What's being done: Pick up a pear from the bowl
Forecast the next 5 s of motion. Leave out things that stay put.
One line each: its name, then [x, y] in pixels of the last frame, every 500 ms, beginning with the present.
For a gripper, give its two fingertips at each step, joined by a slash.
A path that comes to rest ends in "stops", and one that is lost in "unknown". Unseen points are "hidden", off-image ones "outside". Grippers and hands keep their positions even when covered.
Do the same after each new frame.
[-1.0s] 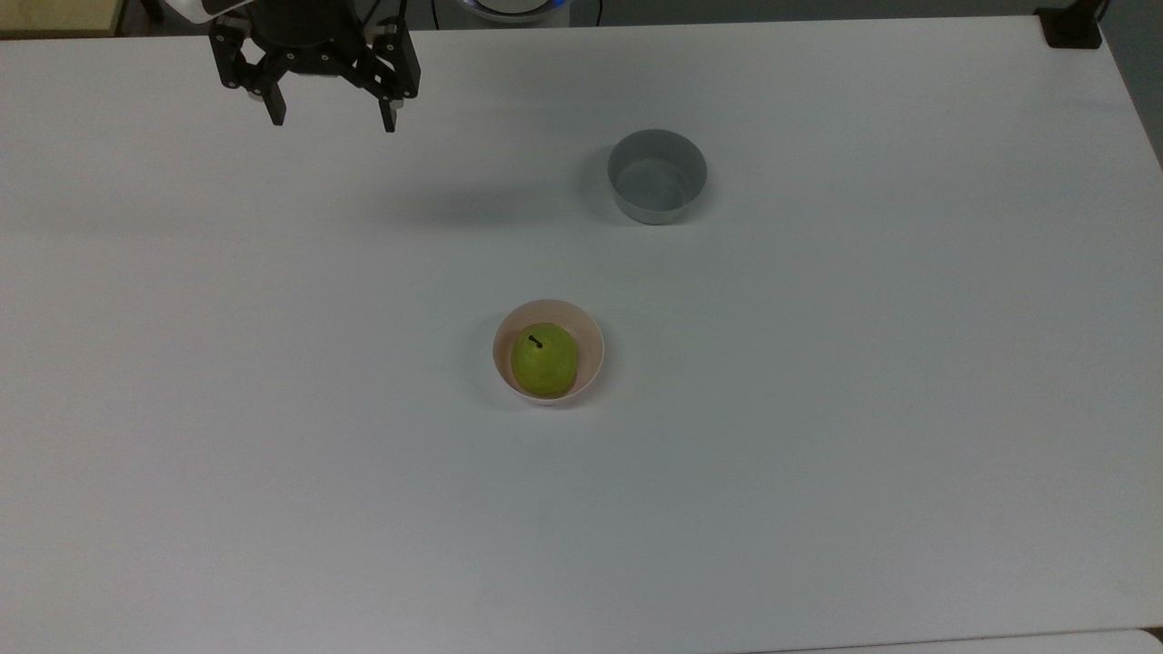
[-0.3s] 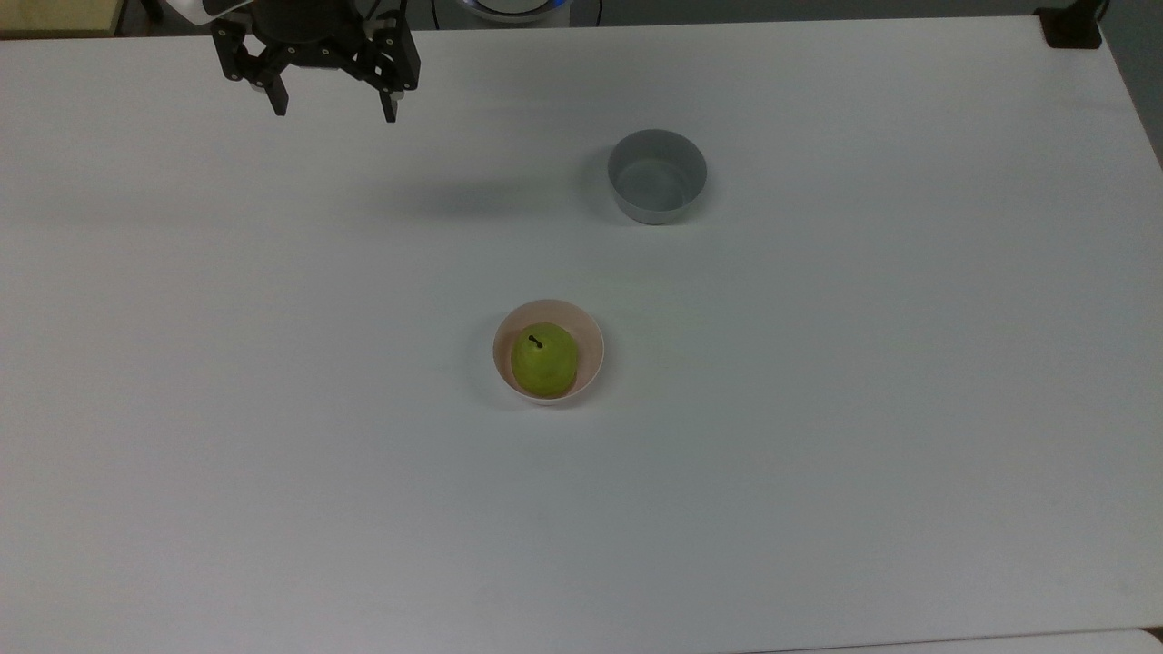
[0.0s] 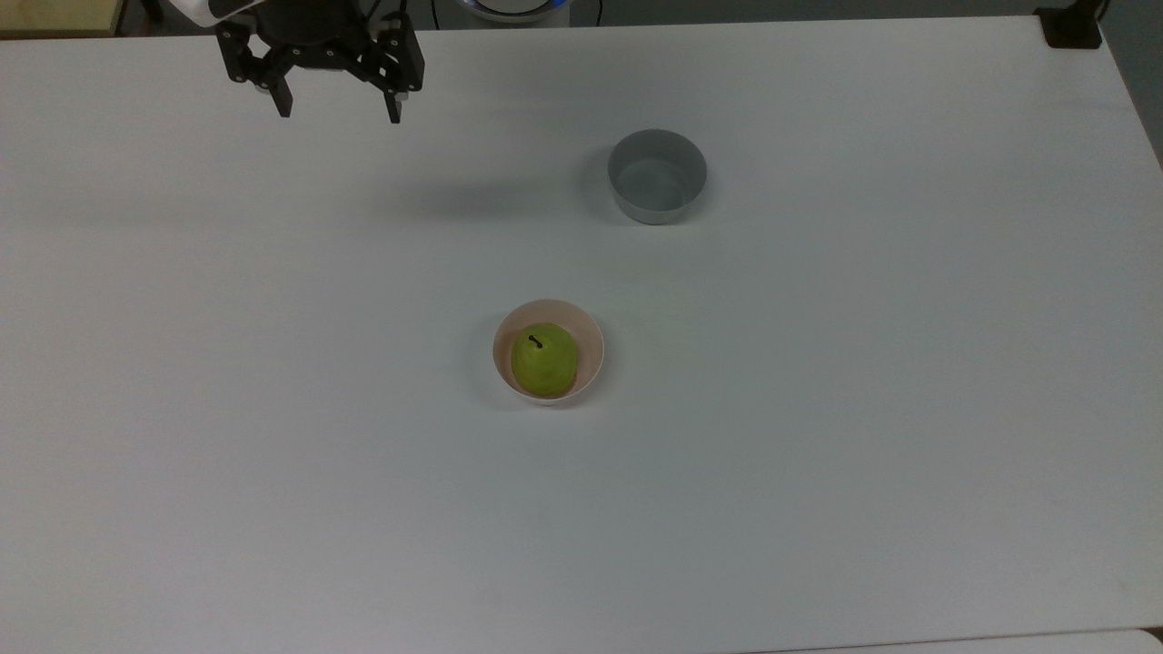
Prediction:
green pear: [545, 360] [545, 360] [545, 360] [545, 360] [545, 360] [544, 363] [543, 355] [503, 320] [400, 292] [357, 291] [362, 316]
gripper: [293, 114]/[391, 119] [423, 186]/[520, 180] [480, 239]/[575, 235] [488, 311]/[574, 304] [501, 345]/[583, 337] [513, 367]/[576, 360] [514, 367]/[575, 360] [488, 309]/[558, 305] [322, 273]/[392, 275] [315, 284]/[379, 284] [332, 319]/[392, 317]

